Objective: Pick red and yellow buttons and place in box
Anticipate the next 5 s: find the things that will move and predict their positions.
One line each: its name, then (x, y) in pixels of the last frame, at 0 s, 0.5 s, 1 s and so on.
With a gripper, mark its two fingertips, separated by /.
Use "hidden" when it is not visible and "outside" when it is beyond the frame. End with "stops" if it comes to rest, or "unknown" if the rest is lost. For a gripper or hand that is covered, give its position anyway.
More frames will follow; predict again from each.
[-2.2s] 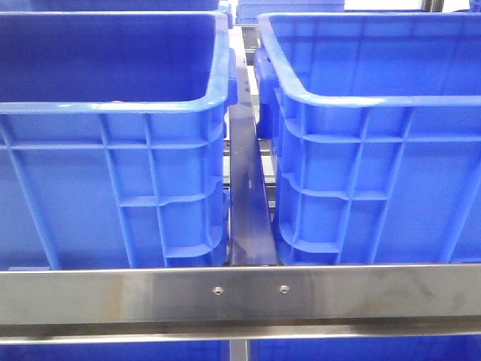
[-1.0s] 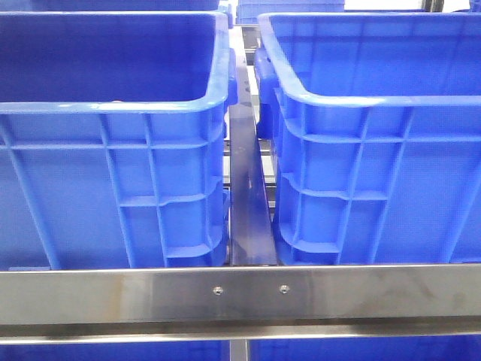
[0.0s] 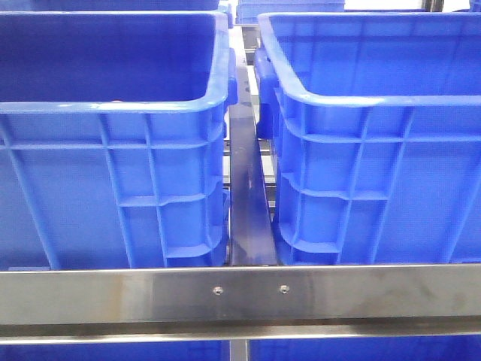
red push button: hidden hidden hidden hidden hidden hidden hidden (52, 11) (159, 15) (194, 17) (195, 17)
left gripper: outside outside (0, 73)/(13, 66) (0, 110)/(38, 105) (1, 124)/(41, 120) (1, 121)/(32, 117) (4, 75)/(35, 66) (30, 32)/(62, 19) (134, 36)/(169, 22) (168, 38)/(205, 25) (170, 38)/(207, 26)

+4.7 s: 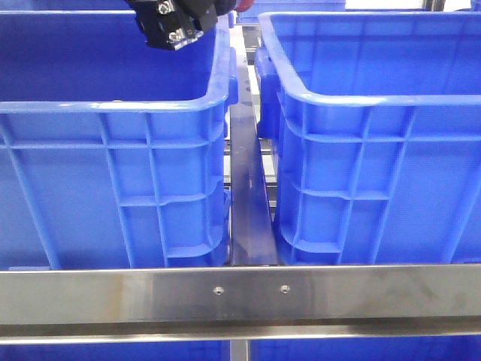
red push button: (195, 17) (195, 17) (195, 17) (195, 17) (196, 18) (196, 19) (196, 20) (196, 22) hidden hidden (382, 18)
left gripper: (170, 38)/(207, 26) (170, 38)/(207, 26) (170, 38)/(207, 26) (170, 38)/(207, 26) (170, 39)/(208, 26) (171, 40)/(208, 28) (171, 41)/(208, 28) (171, 42)/(209, 29) (155, 29)/(218, 19) (147, 23)/(222, 14) (147, 23)/(222, 14)
right gripper: outside outside outside outside outside (275, 17)/(267, 0) (240, 33)/(225, 0) (231, 17)/(225, 0) outside outside (380, 0)/(397, 0)

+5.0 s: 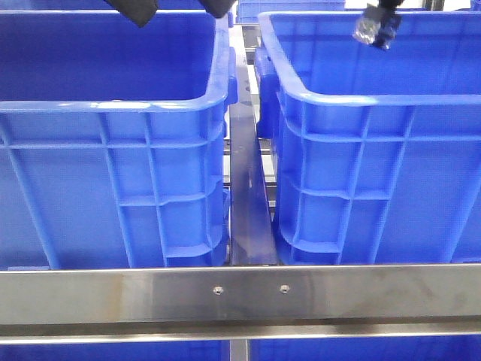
red push button: (382, 18) (389, 66) (385, 94) (380, 106) stops
left gripper: (147, 23)/(222, 14) (147, 22)/(223, 14) (147, 22)/(223, 14) (147, 22)/(223, 14) (147, 22)/(223, 14) (147, 21)/(224, 12) (150, 16)/(226, 7) (152, 10)/(229, 2) (153, 7)/(230, 0) (98, 3)/(176, 0) (33, 33)/(111, 24)
right gripper: (380, 0)/(397, 0) (380, 47)/(401, 49) (375, 77)/(395, 79) (366, 90)/(392, 91) (360, 89)/(404, 87) (361, 77)/(404, 73) outside outside outside outside outside

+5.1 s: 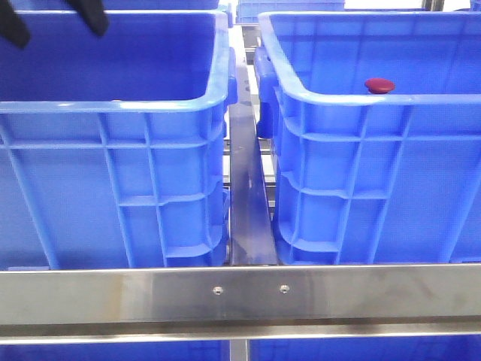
yellow push button: (98, 120) (98, 120) hidden hidden (102, 98) (127, 28) (214, 8) (250, 6) (261, 6) stops
left gripper: (23, 44)/(101, 32) (44, 99)/(116, 95) (60, 128)/(131, 124) (80, 130)/(119, 126) (84, 114)/(117, 107) (107, 45)/(139, 32) (192, 27)/(227, 11) (227, 27)/(264, 10) (239, 26)/(277, 9) stops
right gripper: outside outside outside outside outside outside outside outside outside (342, 0)/(340, 0) (318, 0)/(317, 0)

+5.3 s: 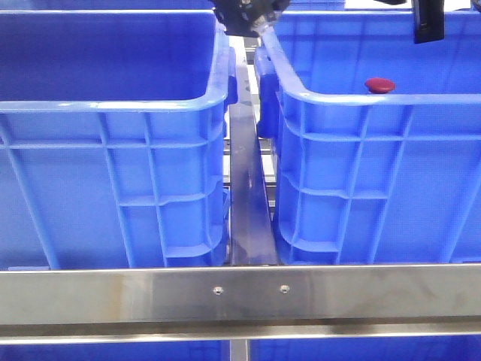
yellow push button: (261, 5) hidden hidden (467, 53) (447, 91) (452, 100) (454, 105) stops
left gripper: (239, 26)/(277, 8) (217, 21)/(301, 5) (213, 20)/(306, 5) (213, 19)/(306, 4) (213, 18)/(306, 3) (214, 17)/(308, 1) (214, 16)/(308, 0) (214, 15)/(308, 0) (215, 15)/(309, 0) (215, 13)/(309, 0) (219, 11)/(313, 0)
right gripper: (301, 0)/(299, 0) outside outside (459, 31)/(476, 34) (430, 75)/(457, 77) (433, 83)/(461, 85) (434, 88)/(468, 89) (433, 91)/(476, 91) (447, 66)/(479, 64) outside outside

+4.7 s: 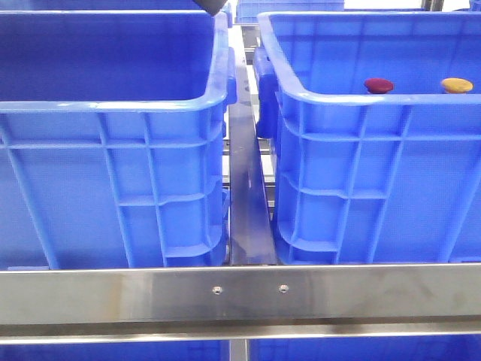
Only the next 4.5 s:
left gripper: (216, 12)/(310, 0) (222, 10)/(315, 0) (234, 6)/(325, 0) outside outside outside outside outside outside outside

